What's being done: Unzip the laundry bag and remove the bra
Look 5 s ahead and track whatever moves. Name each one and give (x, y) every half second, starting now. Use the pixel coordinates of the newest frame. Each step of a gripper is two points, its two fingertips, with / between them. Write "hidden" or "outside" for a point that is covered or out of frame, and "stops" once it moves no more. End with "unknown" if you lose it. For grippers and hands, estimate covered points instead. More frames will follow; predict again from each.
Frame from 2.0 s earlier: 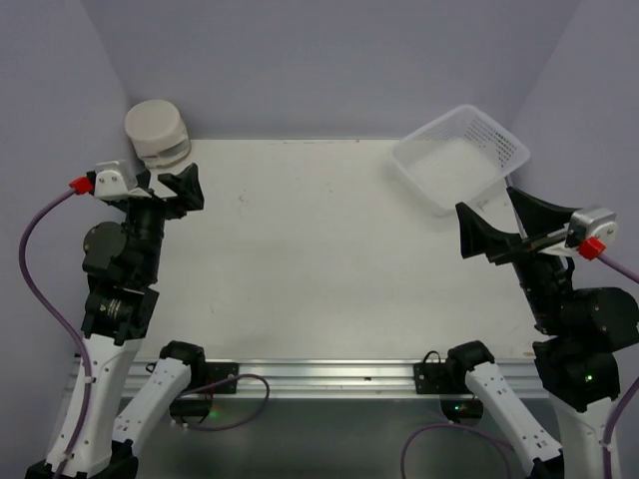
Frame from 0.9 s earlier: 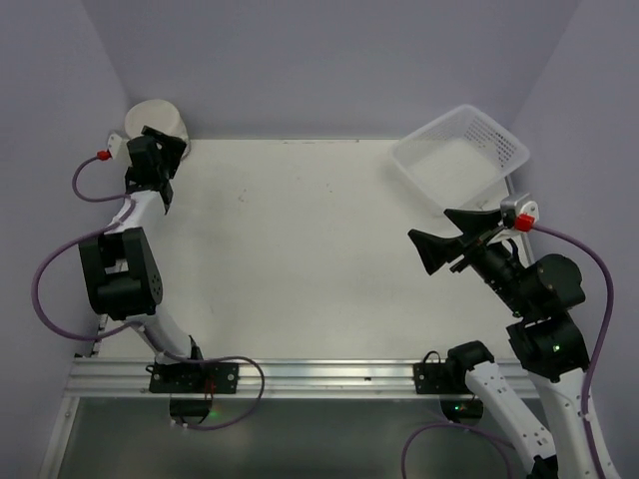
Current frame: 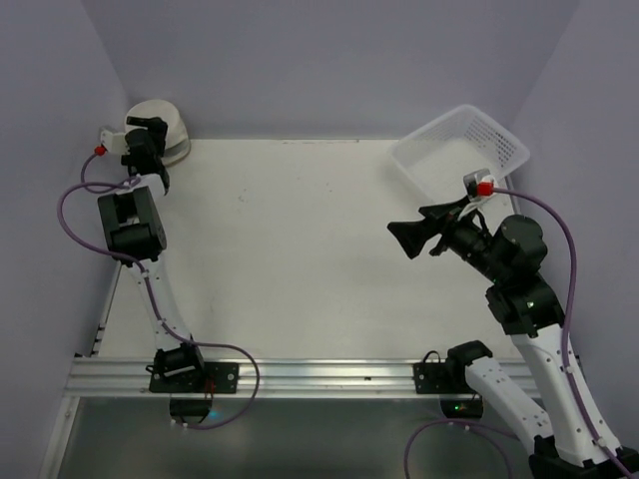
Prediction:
white mesh laundry bag: (158, 134) (162, 135) (140, 148) (191, 174) (278, 226) (274, 237) (264, 237) (263, 233) (257, 223) (250, 198) (326, 240)
robot's left gripper: (152, 144)/(156, 118) (160, 134)/(160, 134) (160, 139)/(160, 139) (209, 168)/(209, 168) (302, 233)/(303, 233) (323, 230)/(351, 243) (287, 201)/(321, 200) (217, 224)/(246, 209) (233, 227)/(239, 225) (223, 167)/(225, 167) (309, 210)/(310, 211)
robot's right gripper: (391, 224)/(419, 209) (384, 224)/(410, 211) (384, 235)/(407, 216) (384, 253)/(404, 229) (389, 264)/(410, 239) (397, 267)/(419, 243) (394, 258)/(417, 237) (387, 258)/(408, 238) (387, 259)/(408, 238) (388, 254)/(410, 233) (386, 250)/(410, 233)

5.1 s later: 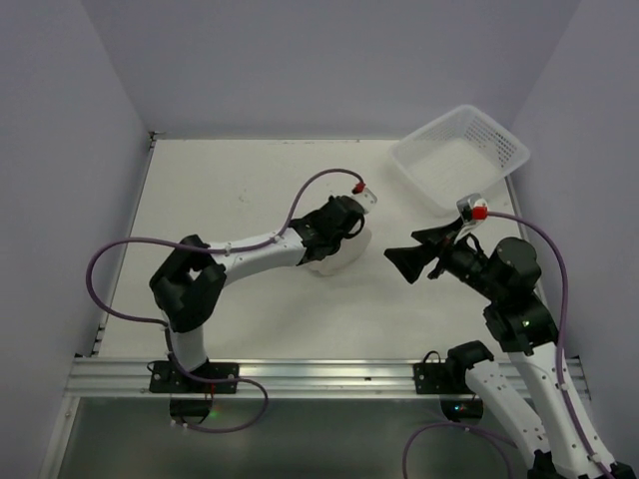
white mesh laundry bag: (336, 245) (332, 236) (249, 177) (311, 221) (311, 229) (318, 236) (318, 236) (318, 236) (318, 231) (316, 223) (316, 224)
robot's left gripper: (320, 214)/(321, 215) (324, 207)/(325, 208) (266, 168)/(267, 169) (331, 226)/(332, 227) (324, 215)/(353, 234) (275, 232)/(310, 232) (288, 265)/(315, 263) (298, 269)/(319, 261) (311, 263)/(319, 260) (323, 237)/(323, 237) (323, 234)/(323, 234)
robot's right gripper: (387, 250)/(411, 234) (398, 250)/(425, 235) (401, 252)/(428, 237) (401, 258)/(427, 244) (404, 258)/(431, 243) (387, 247)/(413, 237) (373, 250)/(395, 240) (370, 251)/(390, 241) (367, 257)/(387, 247) (353, 268)/(372, 259) (343, 261)/(357, 257)

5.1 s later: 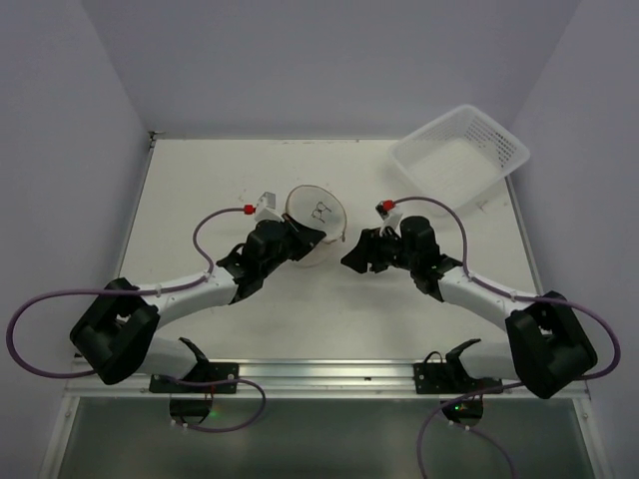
white mesh laundry bag: (316, 225) (316, 225) (316, 225) (313, 226) (313, 226) (324, 223) (332, 220) (331, 221) (331, 223) (326, 216) (327, 210)
robot's left gripper: (323, 233)/(323, 233) (324, 231)/(324, 231) (324, 231)/(324, 231) (320, 235)/(321, 235) (309, 239)/(309, 239) (310, 221)/(317, 221) (299, 236)/(322, 222) (315, 245)/(329, 232) (319, 237)/(319, 237) (297, 232)/(297, 232) (308, 217)/(308, 217)
robot's right gripper: (342, 259)/(355, 255) (336, 246)/(345, 243) (339, 242)/(341, 241) (342, 241)/(342, 241) (350, 249)/(350, 249) (353, 250)/(353, 250) (337, 247)/(337, 247) (330, 249)/(330, 249) (339, 254)/(339, 254) (360, 249)/(360, 249) (337, 248)/(351, 245)

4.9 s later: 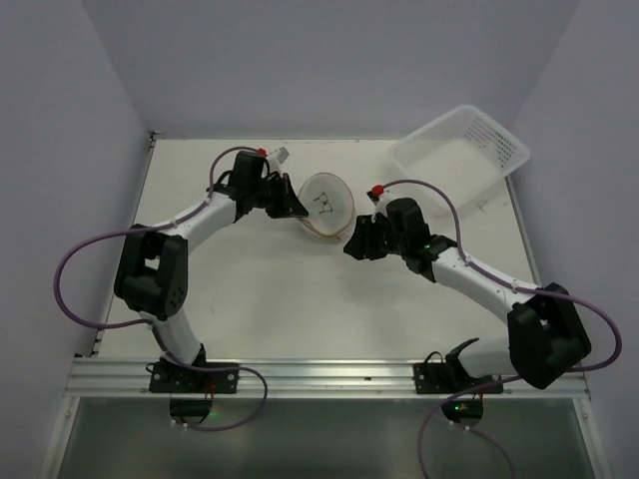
white mesh laundry bag: (326, 208) (328, 216) (329, 219) (327, 218) (326, 219) (337, 225) (338, 227) (338, 228) (340, 227) (350, 221) (348, 245)
robot's left gripper: (307, 213)/(307, 213) (309, 226)/(309, 226) (310, 226)/(310, 226) (307, 225)/(307, 225) (303, 230)/(303, 230) (291, 200)/(312, 188) (304, 238)/(325, 222) (324, 232)/(324, 232) (321, 227)/(321, 227) (318, 191)/(329, 187) (301, 217)/(325, 206)
robot's right gripper: (345, 248)/(354, 246) (330, 254)/(346, 249) (328, 255)/(339, 251) (337, 251)/(337, 251) (358, 236)/(358, 236) (341, 240)/(341, 240) (327, 239)/(327, 239) (328, 241)/(328, 241) (361, 234)/(361, 234) (339, 234)/(339, 234) (330, 236)/(330, 236)

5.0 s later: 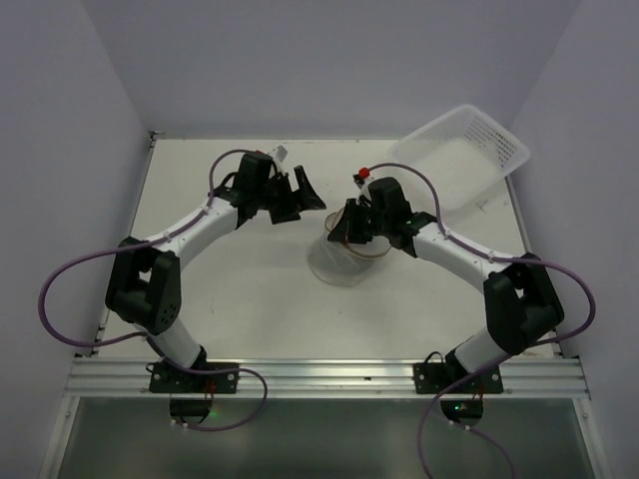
white mesh laundry bag: (348, 245) (346, 245) (345, 245) (339, 230) (335, 224) (335, 224) (335, 226) (332, 231) (333, 231) stops
robot's left gripper: (302, 217)/(325, 206) (326, 233)/(341, 227) (335, 231)/(335, 231) (319, 211)/(319, 211) (289, 207)/(315, 197) (317, 230)/(332, 225) (318, 230)/(318, 230) (295, 256)/(318, 246) (289, 195)/(315, 189) (314, 194)/(328, 194) (328, 198)/(328, 198)
robot's right gripper: (330, 236)/(330, 236) (327, 240)/(327, 240) (343, 251)/(343, 251) (369, 248)/(369, 248) (332, 244)/(332, 244) (326, 250)/(326, 250) (356, 249)/(356, 249) (350, 231)/(368, 231) (371, 215)/(402, 213) (376, 228)/(406, 227) (375, 229)/(406, 228)

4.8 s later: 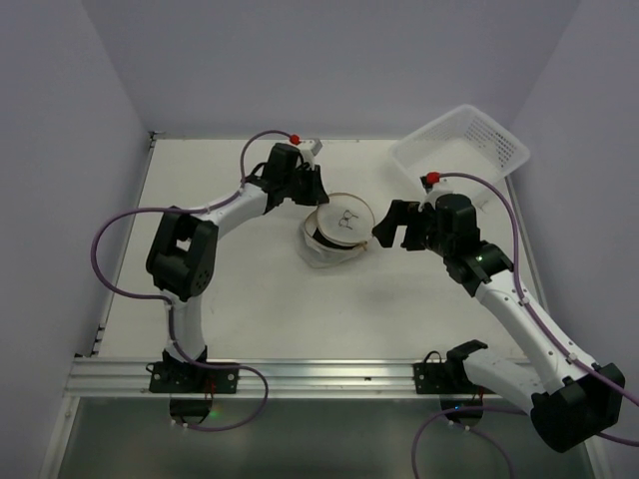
white mesh laundry bag: (335, 231) (341, 235) (350, 243) (360, 255) (360, 256) (359, 257) (358, 259) (356, 261) (351, 266) (346, 270) (347, 271)
black bra: (333, 236) (335, 236) (336, 236) hidden (338, 235) (336, 236) (334, 237) (345, 218) (377, 162) (420, 106) (448, 136)
robot's left gripper: (326, 199)/(329, 199) (338, 192)/(338, 192) (389, 235)/(400, 250) (388, 239)/(410, 266) (305, 198)/(337, 205) (306, 218)/(319, 221) (313, 231)/(314, 231) (309, 227)/(309, 227) stops
robot's right gripper: (375, 229)/(406, 228) (379, 225)/(410, 225) (427, 219)/(459, 223) (418, 217)/(451, 221) (367, 213)/(395, 217) (337, 218)/(361, 221) (328, 225)/(344, 226) (332, 225)/(332, 225) (338, 205)/(338, 205) (435, 99)/(435, 99) (482, 117)/(482, 117)

